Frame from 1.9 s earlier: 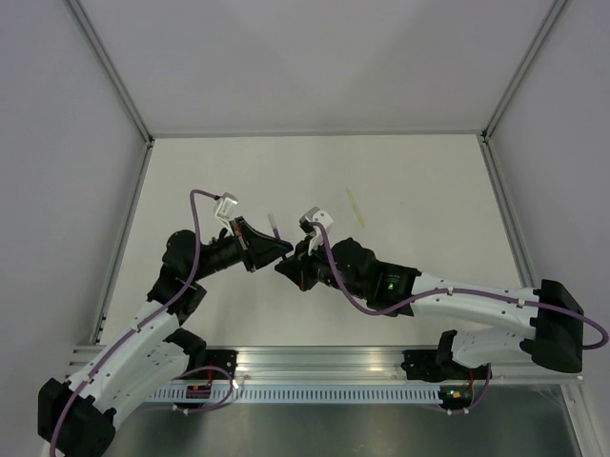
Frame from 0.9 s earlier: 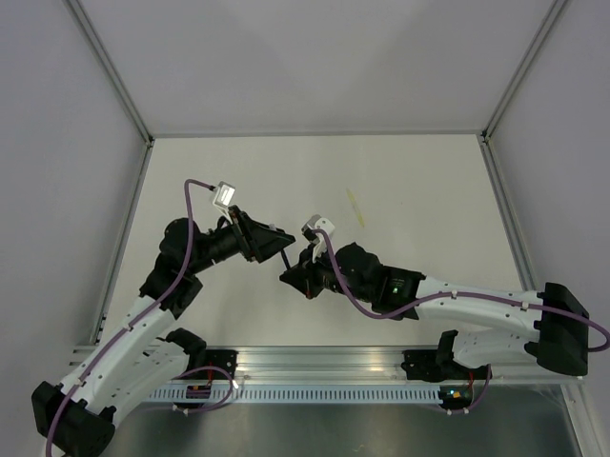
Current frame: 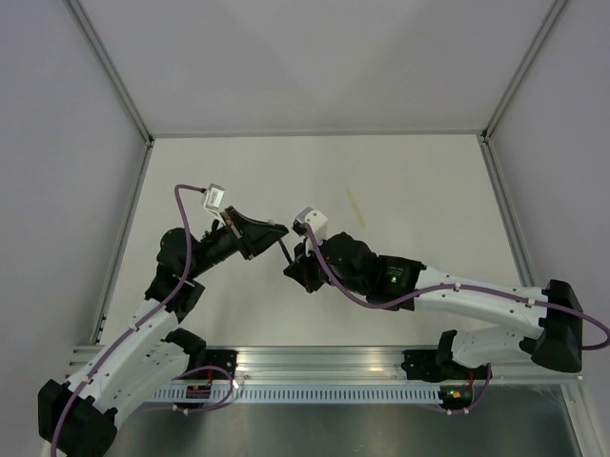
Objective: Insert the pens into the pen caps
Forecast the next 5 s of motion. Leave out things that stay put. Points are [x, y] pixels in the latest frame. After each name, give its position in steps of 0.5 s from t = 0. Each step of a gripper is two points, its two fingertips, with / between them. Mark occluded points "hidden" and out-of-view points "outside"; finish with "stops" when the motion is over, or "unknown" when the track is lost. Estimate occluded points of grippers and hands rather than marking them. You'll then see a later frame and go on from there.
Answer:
purple pen with clear cap: [283, 248] [285, 248] [292, 254] [292, 262] [291, 267] [289, 265] [287, 260] [289, 257] [293, 255] stops
robot's left gripper: [288, 229]/[288, 229] [288, 238]/[294, 243] [287, 239]/[291, 251] [285, 236]/[288, 249] [286, 238]/[287, 247] [286, 243]/[286, 243] [281, 236]/[281, 236] [280, 236]/[280, 236] [283, 228]/[283, 228] [289, 231]/[289, 231] [290, 233]/[290, 233]
robot's right gripper: [287, 267]/[287, 267] [278, 264]/[278, 264] [289, 278]/[289, 278] [290, 290]/[290, 290] [286, 294]/[286, 294] [285, 295]/[285, 295] [287, 282]/[287, 282] [288, 278]/[288, 278] [302, 262]/[302, 262] [300, 271]/[301, 270] [302, 272]/[315, 258]

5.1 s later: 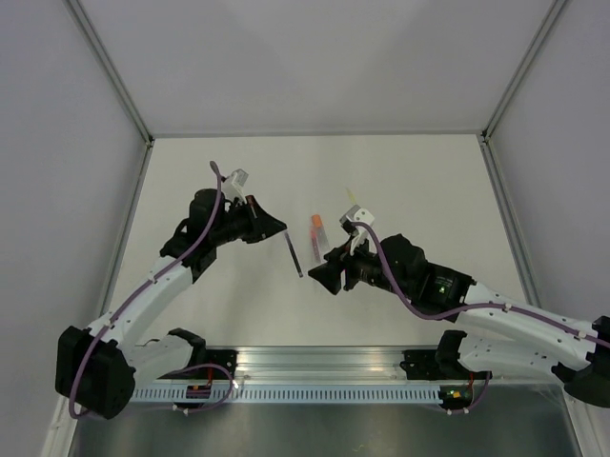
purple pen with clear cap: [293, 252] [282, 254] [280, 256] stops
robot's left gripper: [284, 226]/[284, 226] [278, 230]/[278, 230] [272, 233]/[284, 230] [260, 244]/[282, 240] [257, 256]/[279, 253] [255, 254]/[278, 251] [261, 255]/[282, 254] [279, 256]/[292, 259] [266, 261]/[284, 259] [260, 261]/[280, 258] [260, 260]/[280, 258]
robot's right gripper: [309, 271]/[323, 257] [315, 270]/[330, 256] [322, 266]/[339, 254] [339, 271]/[354, 263] [349, 277]/[359, 272] [351, 279]/[355, 278] [348, 279]/[348, 279] [307, 277]/[307, 277] [322, 284]/[322, 284] [326, 287]/[330, 285] [329, 291]/[334, 288]

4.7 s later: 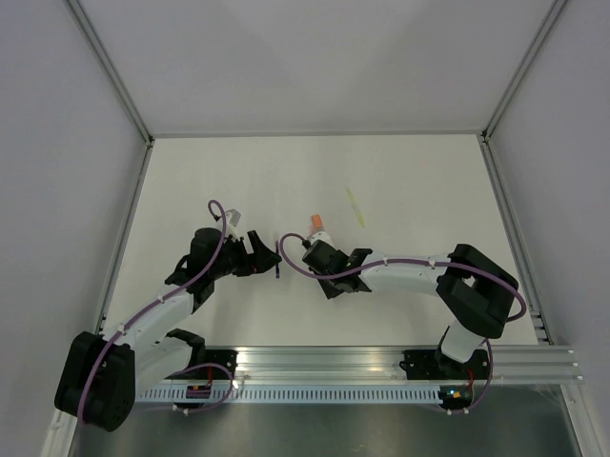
yellow pen: [356, 207] [356, 207] [356, 207] [356, 207] [356, 207] [356, 207] [356, 207] [356, 207] [356, 207] [358, 211] [366, 225]
robot's left gripper: [260, 260]/[280, 258] [260, 260]/[280, 258] [272, 257]/[286, 256] [283, 257]/[290, 257] [284, 257]/[289, 257] [286, 257]/[287, 257] [286, 260]/[286, 260] [279, 258]/[279, 258] stops
robot's right gripper: [328, 290]/[333, 287] [331, 290]/[332, 289] [326, 284]/[326, 284] [296, 276]/[296, 276] [292, 269]/[292, 269] [284, 265]/[284, 265] [284, 273]/[296, 266] [345, 209]/[359, 209] [347, 198]/[361, 194] [348, 202]/[358, 199] [383, 216]/[383, 216]

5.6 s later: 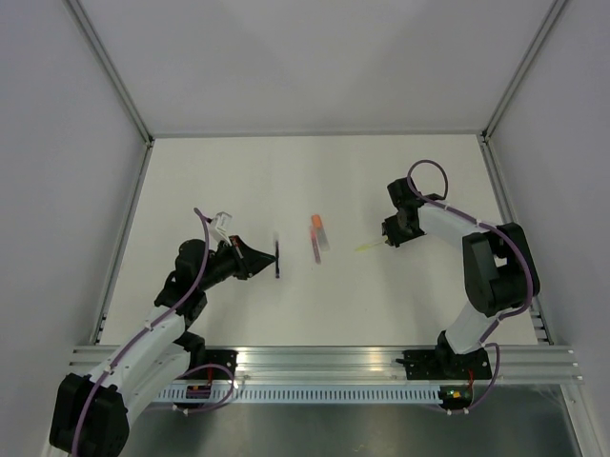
yellow pen: [376, 243] [376, 243] [376, 243] [376, 242] [377, 242] [377, 239] [377, 239] [378, 240] [360, 244] [335, 249] [312, 262]
robot's left gripper: [273, 257]/[273, 257] [273, 256]/[273, 256] [271, 254]/[271, 254] [269, 254]/[269, 254] [268, 254]/[268, 254] [266, 254]/[266, 254] [266, 254]/[266, 254] [266, 254]/[266, 254] [265, 253]/[265, 253] [266, 235]/[266, 235] [270, 220]/[270, 220]
robot's right gripper: [386, 236]/[388, 241] [362, 183]/[372, 196] [363, 235]/[377, 223] [374, 244]/[379, 230] [376, 243]/[377, 240] [376, 240]/[377, 238] [376, 241]/[378, 236] [382, 245]/[383, 241] [382, 242]/[382, 242] [357, 232]/[357, 232] [314, 270]/[314, 270]

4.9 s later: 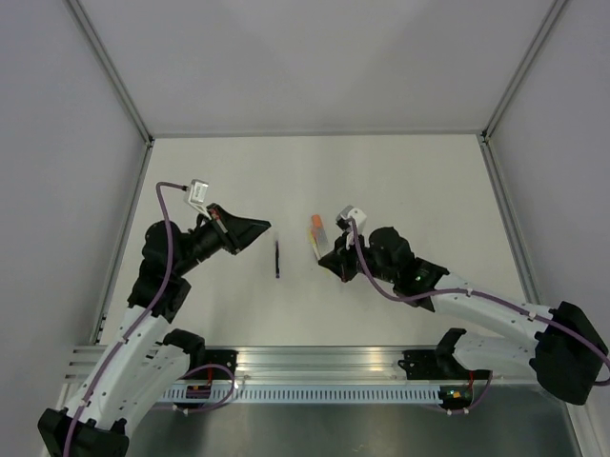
yellow pen: [316, 253] [302, 261] [289, 261] [281, 262] stops
robot's left gripper: [268, 222]/[268, 222] [278, 217]/[278, 217] [281, 218]/[281, 218] [282, 223]/[282, 223] stops
robot's right gripper: [321, 259]/[321, 259] [299, 266]/[299, 266] [290, 267]/[290, 267] [282, 273]/[282, 273] stops

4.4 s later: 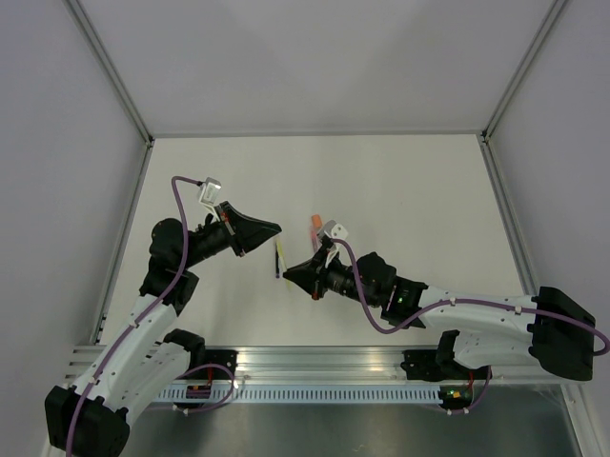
robot's left gripper: [280, 226]/[280, 226] [279, 224]/[279, 224] [279, 223]/[279, 223] [279, 226]/[279, 226] [281, 232]/[281, 232] [282, 237]/[282, 237] [282, 241]/[282, 242] [282, 245]/[284, 250] [283, 246]/[284, 248] [284, 248]/[284, 248] [282, 244]/[286, 253]

